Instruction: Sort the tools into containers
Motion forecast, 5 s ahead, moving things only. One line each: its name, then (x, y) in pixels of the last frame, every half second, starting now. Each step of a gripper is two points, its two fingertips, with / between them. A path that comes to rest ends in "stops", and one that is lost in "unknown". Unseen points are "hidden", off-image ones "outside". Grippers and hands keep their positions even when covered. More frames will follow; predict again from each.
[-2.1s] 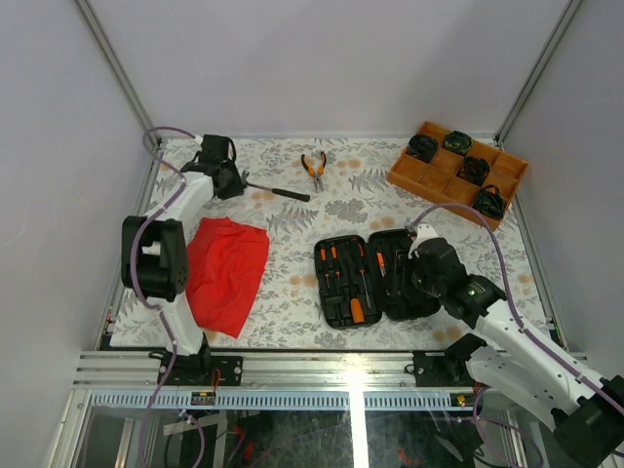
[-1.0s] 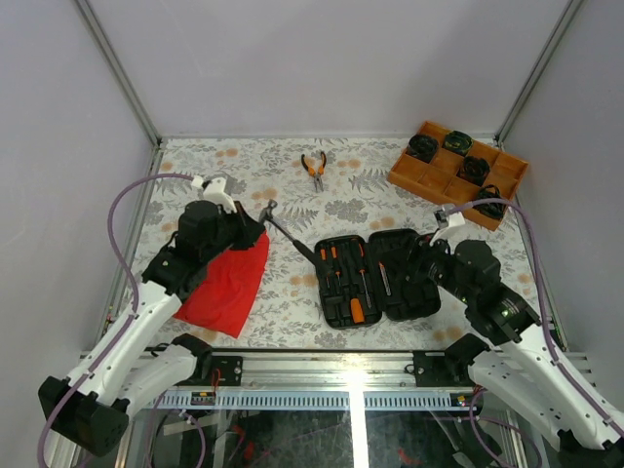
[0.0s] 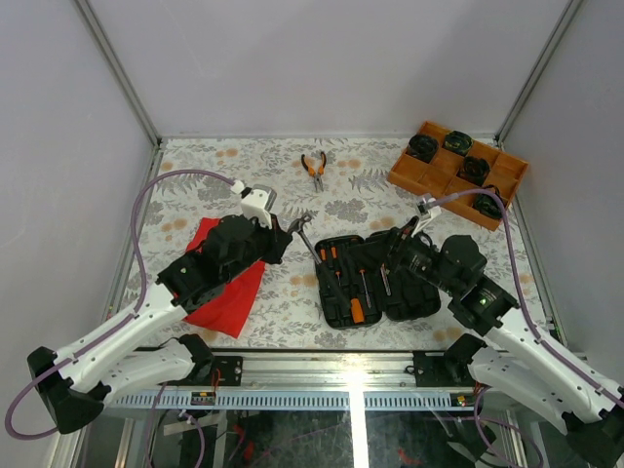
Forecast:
claw hammer with black handle: (320, 263) (320, 263) (321, 265) (319, 265) (334, 258) (355, 261) (357, 254) (357, 255) (357, 259) (356, 260) (346, 250)
robot's left gripper: (290, 235)/(291, 235) (290, 235)/(290, 235) (294, 238)/(294, 238) (291, 238)/(293, 239) (272, 225)/(298, 236) (277, 220)/(301, 233) (302, 240)/(323, 251) (323, 256)/(336, 267) (342, 278)/(346, 282) (341, 278)/(342, 279) (329, 270)/(331, 271)
robot's right gripper: (347, 248)/(365, 239) (323, 250)/(335, 240) (308, 262)/(314, 256) (305, 262)/(306, 261) (322, 251)/(323, 250) (338, 256)/(339, 255) (344, 252)/(343, 250) (344, 259)/(343, 258) (343, 263)/(342, 261) (345, 267)/(341, 259) (350, 267)/(345, 245)

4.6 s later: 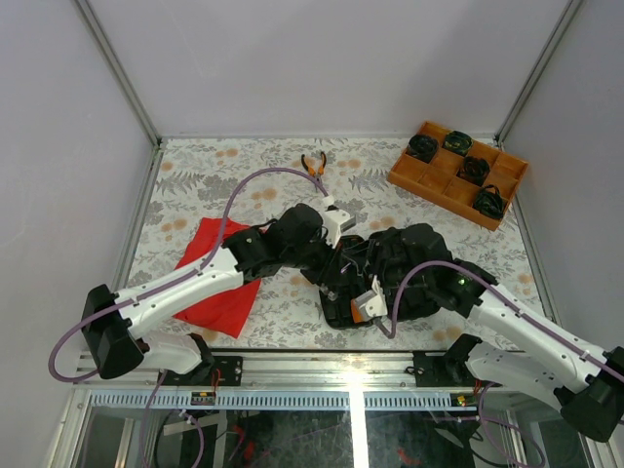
claw hammer with black handle: (356, 260) (342, 247) (320, 229) (320, 233) (325, 243) (330, 248) (333, 251) (339, 253) (363, 254) (397, 259) (397, 266)
robot's left gripper: (340, 277)/(341, 278) (323, 266)/(324, 266) (307, 251)/(308, 252) (309, 257)/(311, 257) (315, 269)/(316, 270) (322, 272)/(324, 273) (326, 275)/(327, 275) (324, 269)/(335, 272) (308, 266)/(327, 269) (291, 276)/(309, 275) (305, 283)/(322, 282)
robot's right gripper: (347, 268)/(340, 253) (349, 266)/(348, 242) (355, 250)/(369, 230) (355, 254)/(376, 252) (355, 243)/(369, 249) (339, 230)/(351, 236) (329, 236)/(335, 239) (332, 239)/(335, 240) (364, 238)/(367, 238) (397, 243)/(400, 243) (396, 250)/(399, 251)

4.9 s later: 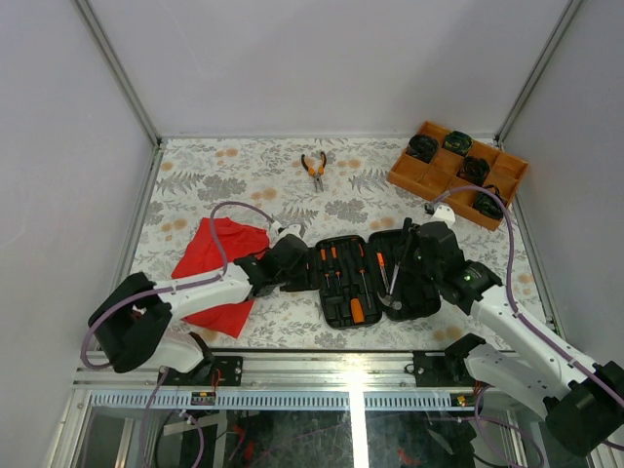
claw hammer with black handle: (397, 266) (395, 268) (393, 271) (384, 273) (371, 276) (360, 277) (361, 282) (362, 286) stops
open black tool case: (376, 278) (375, 279) (364, 281) (350, 282) (340, 283) stops
robot's left gripper: (304, 283)/(321, 281) (315, 283)/(322, 282) (308, 276)/(310, 276) (293, 276)/(296, 276) (281, 281)/(284, 281) (281, 282)/(284, 281) (281, 282)/(284, 281) (282, 282)/(285, 282) (282, 282)/(285, 282) (283, 286)/(285, 285) (283, 289)/(285, 288)
robot's right gripper: (396, 250)/(399, 251) (394, 252)/(397, 252) (389, 255)/(393, 255) (377, 256)/(380, 256) (364, 261)/(367, 261) (349, 262)/(351, 261) (354, 269)/(356, 269) (356, 270)/(360, 270) (365, 263)/(381, 262) (377, 253)/(388, 252) (360, 274)/(368, 273)

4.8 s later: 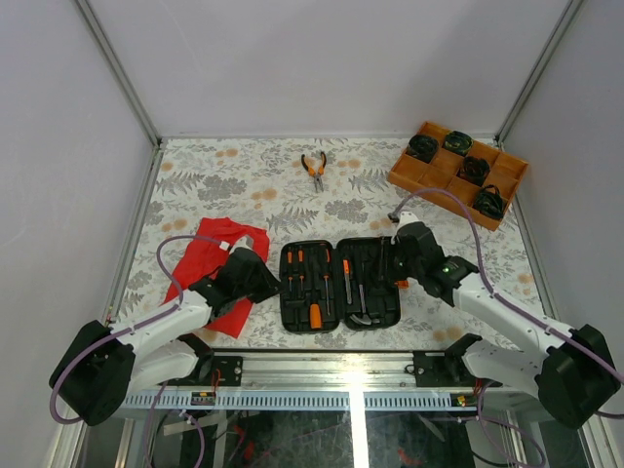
robot's left gripper: (283, 289)/(285, 288) (284, 289)/(285, 288) (284, 289)/(285, 288) (284, 289)/(284, 288) (284, 288)/(285, 288) (284, 288)/(284, 288) (277, 273)/(288, 269) (258, 240)/(284, 237) (237, 244)/(264, 240) stops
robot's right gripper: (370, 268)/(377, 268) (359, 283)/(365, 282) (363, 288)/(364, 288) (363, 288)/(363, 288) (361, 287)/(361, 287) (360, 287)/(362, 287) (348, 252)/(367, 246) (327, 204)/(349, 200) (312, 190)/(333, 185) (309, 187)/(329, 182) (311, 184)/(327, 179)

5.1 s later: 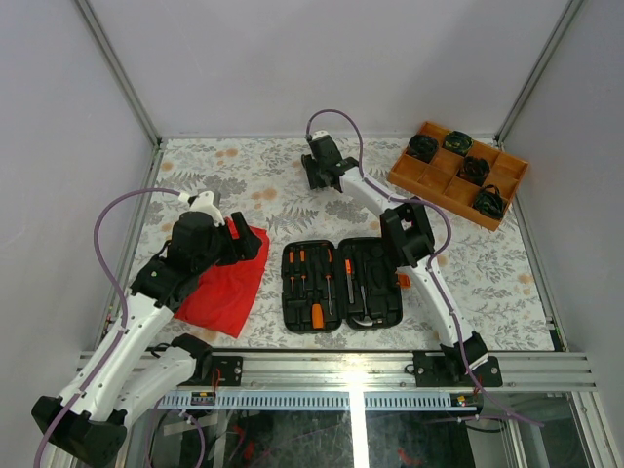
orange and black pliers: (315, 170) (317, 171) (330, 187) (340, 202) (343, 228) (346, 254) (349, 259) (351, 256) (351, 252) (348, 251) (345, 248)
robot's left gripper: (233, 245)/(259, 240) (228, 245)/(255, 240) (227, 244)/(253, 239) (235, 248)/(260, 243) (250, 252)/(273, 246) (268, 255)/(288, 250) (289, 260)/(307, 257) (309, 255)/(326, 249) (324, 246)/(342, 235) (335, 241)/(350, 230) (341, 237)/(345, 234)
robot's right gripper: (314, 183)/(326, 179) (320, 183)/(324, 182) (333, 199)/(338, 198) (341, 210)/(345, 208) (349, 232)/(353, 231) (354, 267)/(358, 264) (361, 274)/(365, 271) (363, 267)/(367, 265) (364, 260)/(368, 258) (359, 262)/(362, 260) (355, 266)/(358, 264)

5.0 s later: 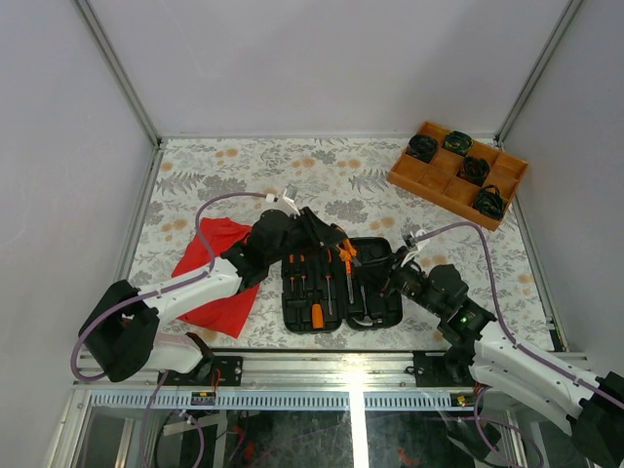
orange and black pliers: (345, 248) (344, 252) (346, 257) (347, 259) (348, 260) (348, 259) (361, 251) (383, 259) (394, 273) (393, 278) (385, 281)
robot's left gripper: (342, 236)/(345, 234) (342, 237)/(345, 236) (344, 242)/(347, 241) (344, 244)/(347, 243) (345, 245)/(347, 244) (343, 244)/(348, 243) (330, 238)/(346, 234) (304, 238)/(325, 233) (275, 238)/(297, 230) (261, 245)/(286, 240) (260, 246)/(285, 241)
robot's right gripper: (354, 267)/(357, 265) (349, 270)/(365, 258) (340, 263)/(359, 248) (338, 264)/(354, 253) (336, 266)/(350, 255) (338, 264)/(348, 257) (353, 255)/(365, 251) (375, 260)/(388, 259) (385, 272)/(399, 271) (390, 278)/(404, 278) (377, 284)/(390, 284)

